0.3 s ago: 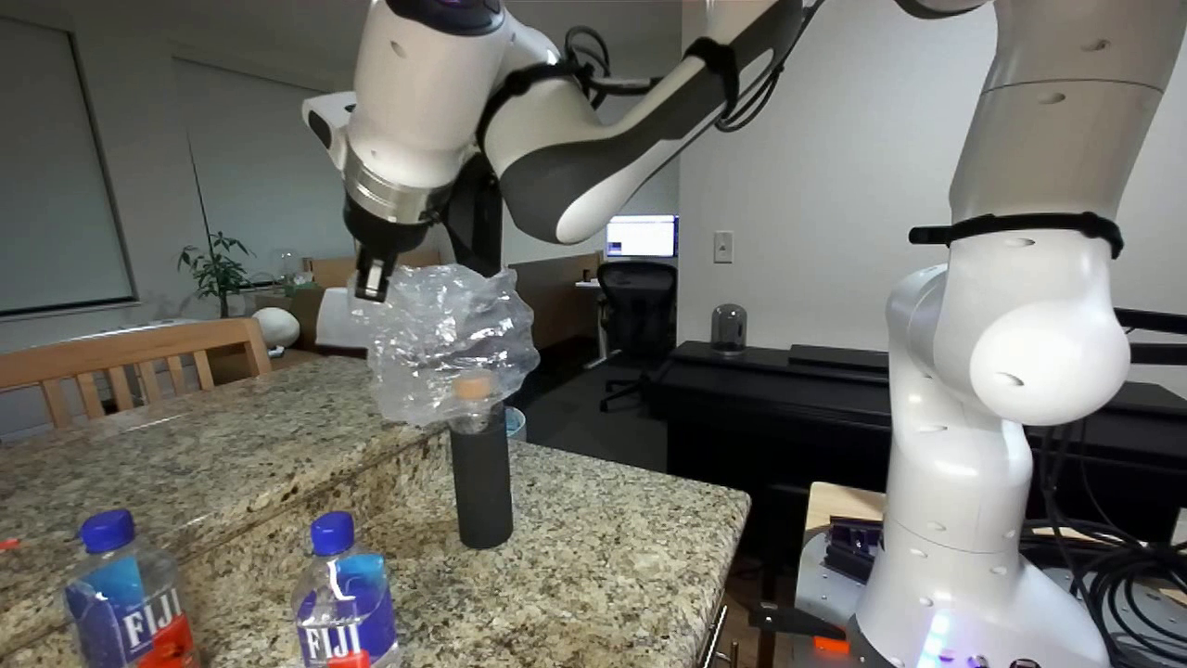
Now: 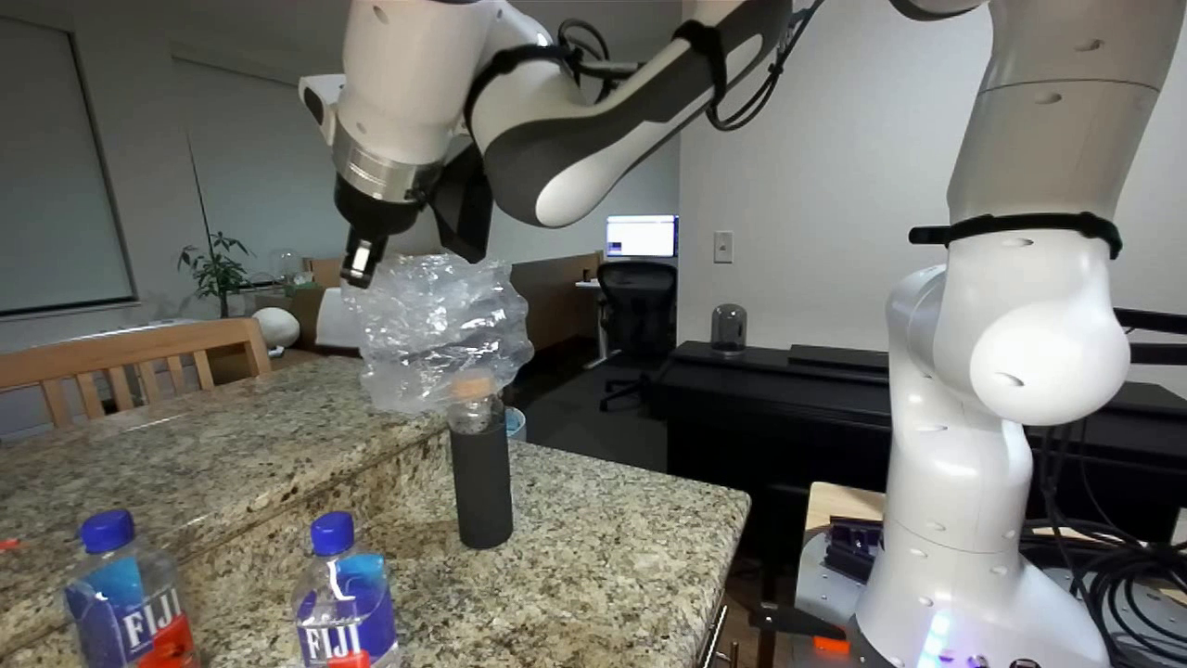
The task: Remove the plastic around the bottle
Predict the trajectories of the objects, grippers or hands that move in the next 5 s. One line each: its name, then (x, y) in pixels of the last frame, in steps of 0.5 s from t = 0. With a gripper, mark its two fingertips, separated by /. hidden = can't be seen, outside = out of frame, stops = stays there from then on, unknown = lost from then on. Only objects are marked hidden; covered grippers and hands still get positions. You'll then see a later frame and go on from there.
clear plastic bag: (438, 332) (416, 323) (394, 314) (375, 306) (367, 308) (370, 322) (375, 327) (368, 334) (349, 344) (328, 342) (324, 354)
gripper: (359, 275)/(357, 282) (345, 264)/(342, 270) (316, 249)/(312, 255) (312, 243)/(309, 249) (303, 242)/(299, 247) (311, 271)/(306, 275) (331, 258)/(326, 260) (329, 261)/(325, 263) (299, 280)/(293, 281) (284, 247)/(279, 247) (282, 216)/(277, 214)

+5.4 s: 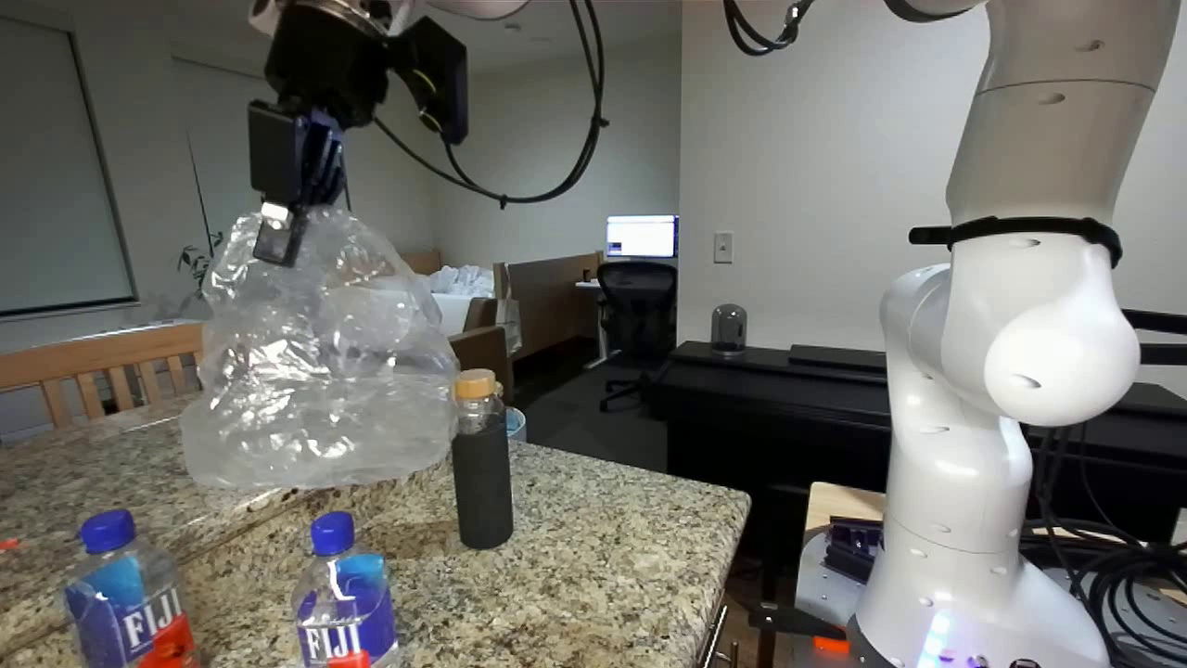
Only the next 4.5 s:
clear plastic bag: (321, 364) (325, 426) (330, 488) (330, 546) (312, 587) stops
gripper: (277, 262)/(272, 260) (311, 358)/(309, 358) (300, 397)/(299, 397) (335, 482)/(336, 483) (342, 518)/(351, 529) (302, 477)/(307, 500) (275, 361)/(267, 380) (347, 286)/(332, 313) (431, 285)/(411, 305) (477, 289)/(459, 306)

